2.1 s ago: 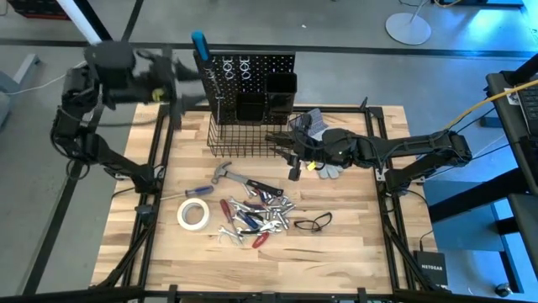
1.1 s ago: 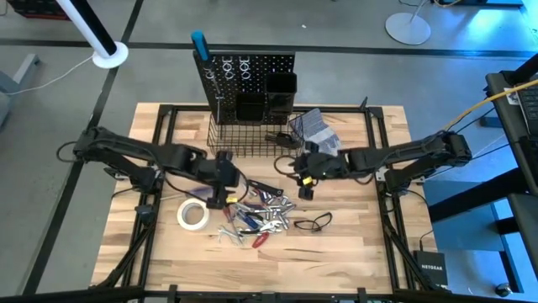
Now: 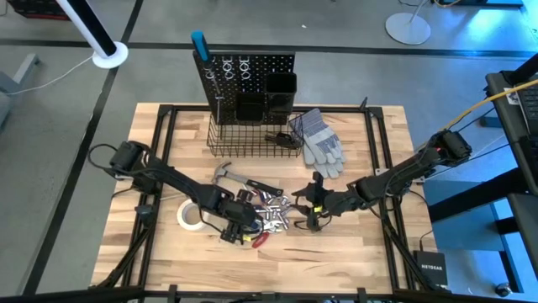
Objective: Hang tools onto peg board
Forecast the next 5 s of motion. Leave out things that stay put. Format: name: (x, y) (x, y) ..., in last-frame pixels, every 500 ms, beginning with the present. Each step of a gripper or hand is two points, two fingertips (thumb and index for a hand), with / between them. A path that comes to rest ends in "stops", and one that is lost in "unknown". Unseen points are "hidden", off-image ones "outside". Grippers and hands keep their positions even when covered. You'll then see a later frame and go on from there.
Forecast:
blue-handled screwdriver: hidden hidden hidden (249, 193) (231, 128) (223, 73) (222, 41) (225, 40) (227, 44) (230, 50) (230, 52)
robot's left gripper: (250, 215)/(246, 226) (251, 218)/(249, 224) (256, 215)/(254, 221) (261, 191)/(260, 198) (244, 121)/(248, 129) (214, 50)/(220, 55) (224, 29)/(232, 32) (219, 28)/(227, 30) (224, 37)/(231, 39) (226, 42)/(234, 45) (222, 40)/(233, 44)

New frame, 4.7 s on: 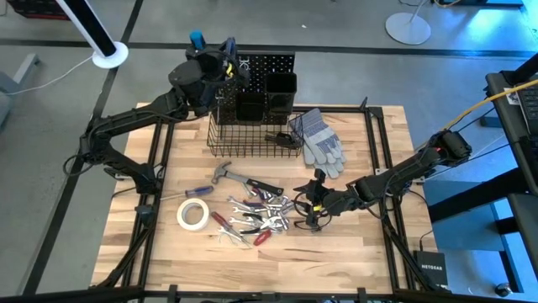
human hand: outside outside outside outside outside outside (261, 290)/(274, 289) (254, 288)/(266, 285) (249, 290)/(261, 285) outside outside
robot's left gripper: (226, 42)/(235, 46) (220, 39)/(232, 44) (234, 68)/(243, 79) (234, 169)/(233, 181) (233, 179)/(233, 190) (231, 182)/(232, 192) (231, 181)/(231, 191) (229, 168)/(231, 178) (229, 164)/(232, 173) (229, 164)/(231, 174) (225, 162)/(227, 172)
robot's right gripper: (291, 201)/(294, 191) (291, 201)/(294, 191) (291, 201)/(293, 191) (286, 201)/(288, 191) (272, 172)/(276, 160) (250, 101)/(258, 91) (244, 50)/(246, 48) (239, 38)/(240, 37) (231, 43)/(232, 42) (239, 46)/(240, 45) (277, 129)/(277, 128)

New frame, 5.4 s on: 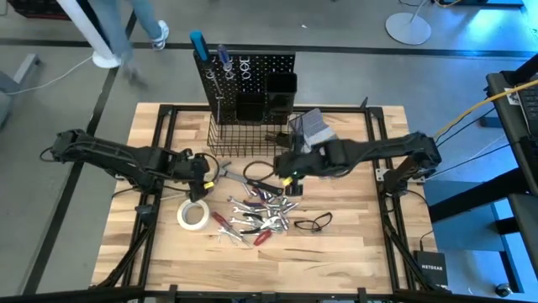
long blue-handled screwdriver: (189, 194) (189, 194) (189, 194) (196, 187) (204, 181) (211, 174) (217, 168) (222, 161) (227, 155) (231, 150) (242, 111)
robot's left gripper: (204, 172)/(207, 181) (202, 179)/(205, 188) (203, 184)/(205, 193) (203, 185)/(204, 191) (211, 180)/(211, 186) (224, 163)/(224, 170) (230, 152)/(230, 161) (231, 150)/(231, 159) (233, 149)/(233, 159) (219, 135)/(221, 150) (210, 147)/(212, 159)
robot's right gripper: (278, 164)/(278, 163) (273, 184)/(273, 183) (269, 184)/(269, 183) (268, 183)/(268, 182) (267, 183)/(267, 182) (251, 177)/(252, 172) (231, 172)/(231, 158) (220, 164)/(221, 151) (220, 162)/(221, 152) (222, 156)/(224, 146) (231, 124)/(234, 113)

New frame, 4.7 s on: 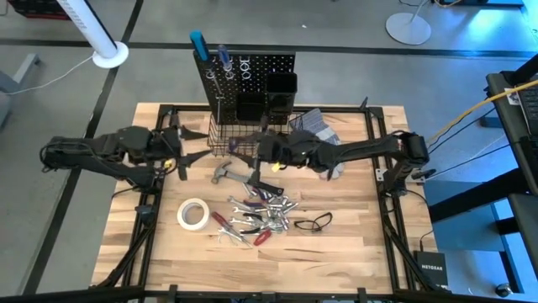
long blue-handled screwdriver: (233, 148) (248, 86) (251, 47) (250, 42) (248, 45) (246, 48) (245, 54) (245, 60) (245, 62) (245, 65) (245, 67)
robot's left gripper: (209, 136)/(211, 149) (214, 152)/(216, 164) stops
robot's right gripper: (227, 148)/(229, 138) (237, 88)/(242, 77) (248, 37)/(255, 27) (245, 30)/(251, 21) (242, 37)/(248, 28) (238, 47)/(244, 38) (234, 56)/(240, 47) (236, 55)/(243, 45) (236, 54)/(246, 41) (242, 72)/(251, 56) (254, 115)/(257, 98)

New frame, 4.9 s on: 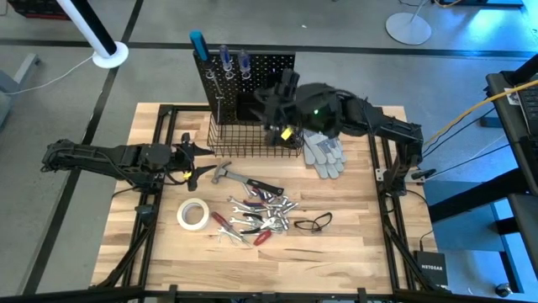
robot's left gripper: (214, 153)/(217, 165) (214, 153)/(217, 165) (214, 153)/(217, 165) (214, 153)/(217, 165) (214, 153)/(217, 165) (214, 153)/(217, 165) (214, 153)/(217, 165) (214, 154)/(216, 165) (214, 159)/(216, 171) (215, 173)/(216, 184) (218, 173)/(219, 184)
robot's right gripper: (251, 109)/(256, 92) (256, 112)/(259, 96) (250, 68)/(257, 54) (240, 65)/(247, 51) (239, 61)/(247, 48) (243, 62)/(251, 48) (255, 81)/(262, 66) (261, 164)/(259, 149) (259, 186)/(258, 173) (259, 192)/(260, 180) (250, 183)/(254, 173)

